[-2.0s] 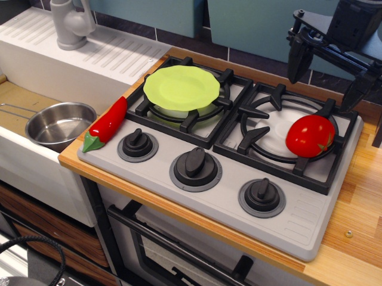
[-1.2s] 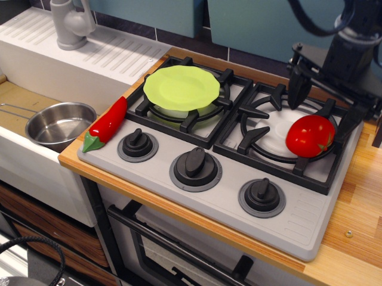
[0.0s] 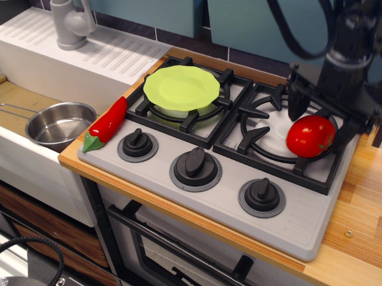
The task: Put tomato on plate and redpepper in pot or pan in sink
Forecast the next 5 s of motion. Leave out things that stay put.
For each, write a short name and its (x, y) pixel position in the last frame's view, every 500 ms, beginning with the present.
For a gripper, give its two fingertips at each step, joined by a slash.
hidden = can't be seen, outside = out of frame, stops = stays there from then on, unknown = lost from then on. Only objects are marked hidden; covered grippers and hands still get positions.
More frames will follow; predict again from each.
red tomato: (310, 136) (310, 136) (309, 130) (301, 121) (292, 111) (247, 99) (216, 94) (198, 77) (180, 61) (176, 67) (181, 77)
black robot gripper: (294, 121)/(335, 150) (290, 124)/(331, 152) (291, 121)/(327, 144) (283, 112)/(321, 134) (275, 102)/(314, 124) (233, 92)/(268, 113) (207, 88)/(235, 108) (192, 70)/(214, 89) (178, 54)/(196, 73) (171, 53)/(191, 74) (182, 56)/(205, 78)

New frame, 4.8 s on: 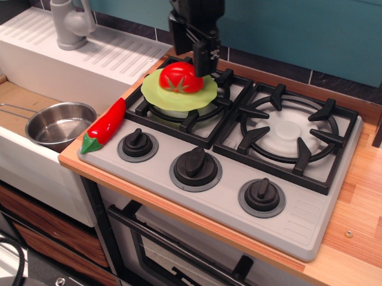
black robot gripper: (180, 54)/(202, 77) (184, 54)/(208, 76) (178, 32)/(204, 55) (175, 38)/(200, 62) (124, 38)/(147, 67) (71, 51)/(98, 81) (60, 73)/(90, 100) (73, 91)/(99, 115) (80, 94)/(105, 116) (82, 110)/(106, 132) (82, 133)/(106, 155)

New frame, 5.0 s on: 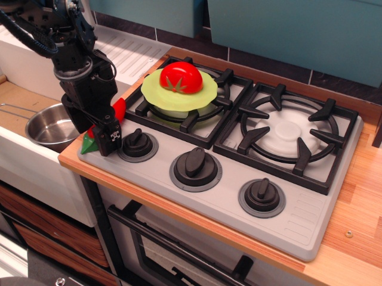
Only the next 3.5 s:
red chili pepper: (104, 127) (104, 127) (106, 128) (93, 121) (78, 106) (65, 89) (60, 87) (54, 86)
black robot gripper: (82, 133)/(106, 155) (84, 128)/(108, 150) (92, 129)/(109, 146) (78, 121)/(95, 137) (64, 106)/(78, 121) (52, 88)/(64, 103) (47, 87)/(59, 101) (41, 86)/(51, 100)

